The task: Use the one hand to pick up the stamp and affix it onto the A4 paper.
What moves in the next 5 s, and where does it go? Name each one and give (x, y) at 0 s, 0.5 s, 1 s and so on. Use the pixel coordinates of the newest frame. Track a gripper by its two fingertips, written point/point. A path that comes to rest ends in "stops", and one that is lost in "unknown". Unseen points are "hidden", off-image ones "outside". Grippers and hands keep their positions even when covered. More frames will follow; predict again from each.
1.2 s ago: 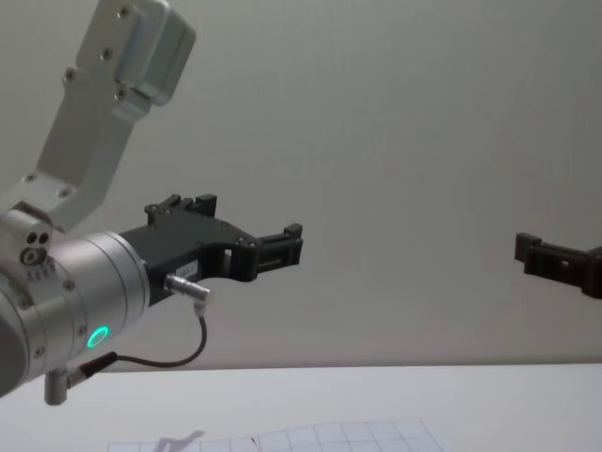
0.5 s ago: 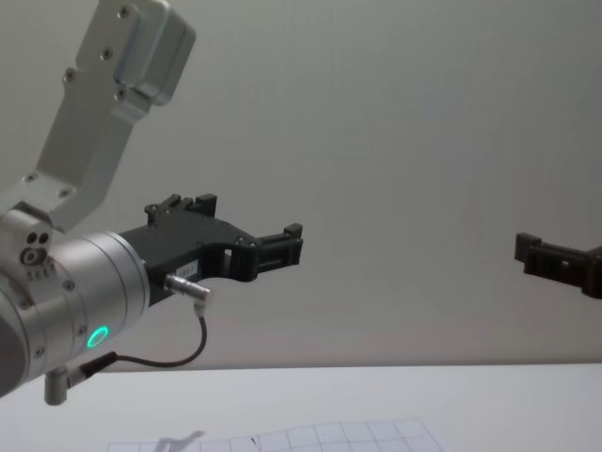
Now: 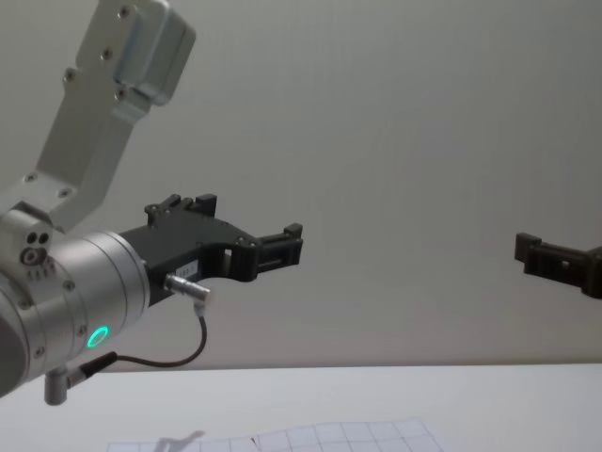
wooden stamp: hidden hidden hidden hidden hidden hidden hidden hidden hidden (531, 355) (447, 405)
right gripper: (521, 247)/(600, 226) (537, 263)/(600, 242) outside outside outside outside outside outside outside (504, 365)/(530, 355) (420, 415)/(447, 405)

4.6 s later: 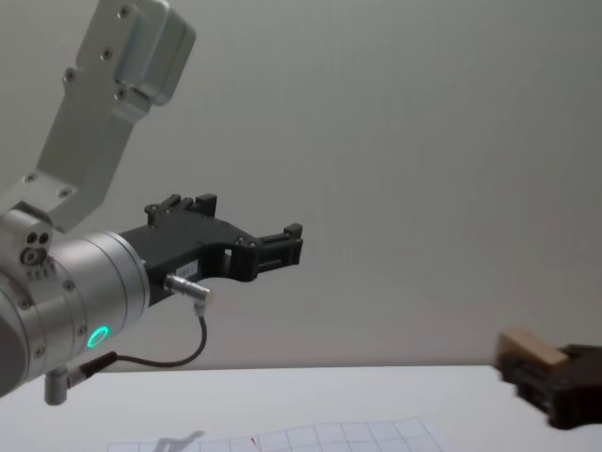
wooden stamp: (531, 355) (426, 418) hidden hidden hidden (436, 310) hidden hidden hidden hidden hidden
right gripper: (504, 365)/(530, 355) (399, 427)/(426, 418) outside outside outside (411, 320)/(437, 310) outside outside outside outside outside

